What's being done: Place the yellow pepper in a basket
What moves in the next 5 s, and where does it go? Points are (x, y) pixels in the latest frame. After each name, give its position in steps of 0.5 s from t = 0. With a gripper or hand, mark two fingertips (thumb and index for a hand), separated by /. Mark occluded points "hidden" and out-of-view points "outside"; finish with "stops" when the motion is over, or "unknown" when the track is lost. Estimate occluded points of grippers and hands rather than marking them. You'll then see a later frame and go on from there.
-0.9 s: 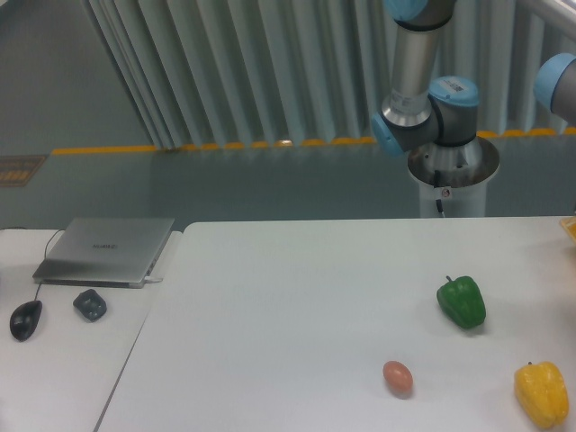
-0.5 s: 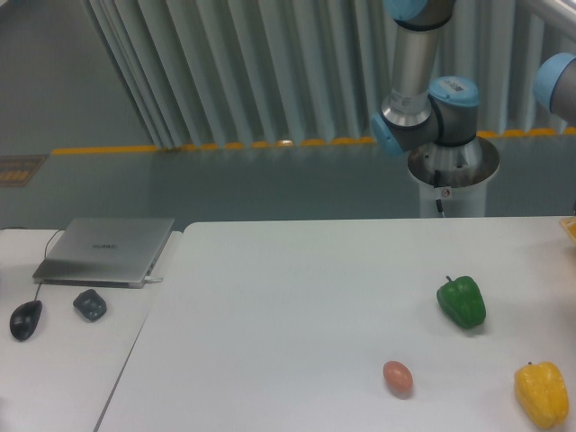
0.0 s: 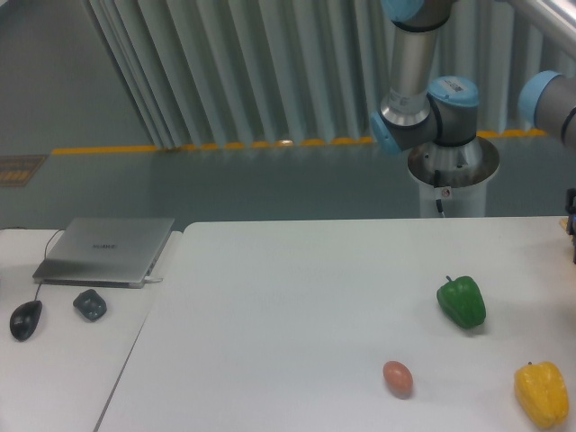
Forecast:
yellow bell pepper: (542, 394) (542, 394) (542, 394) (542, 394) (542, 394) (542, 394) (542, 394) (542, 387) (542, 376) (543, 362) (558, 325)
gripper: outside (571, 351)/(533, 314) (568, 363)/(517, 335) (574, 362)/(513, 349) outside/(515, 367) outside/(520, 378) (574, 379)/(517, 382) (569, 385)/(512, 388) (555, 392)/(529, 393) (556, 359)/(527, 358) outside/(551, 316)

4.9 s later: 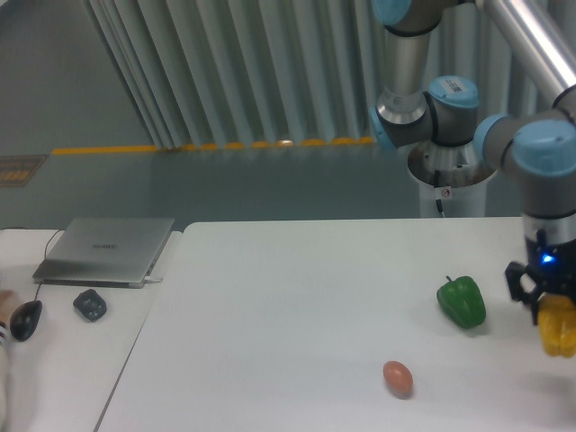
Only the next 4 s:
human hand: (13, 311)/(13, 293) (33, 316)/(31, 299) (35, 317)/(31, 301) (36, 317)/(33, 301) (42, 319)/(41, 301) (43, 320)/(42, 302) (39, 319)/(38, 302) stops
gripper: (573, 329)/(544, 323) outside outside outside outside outside outside outside outside

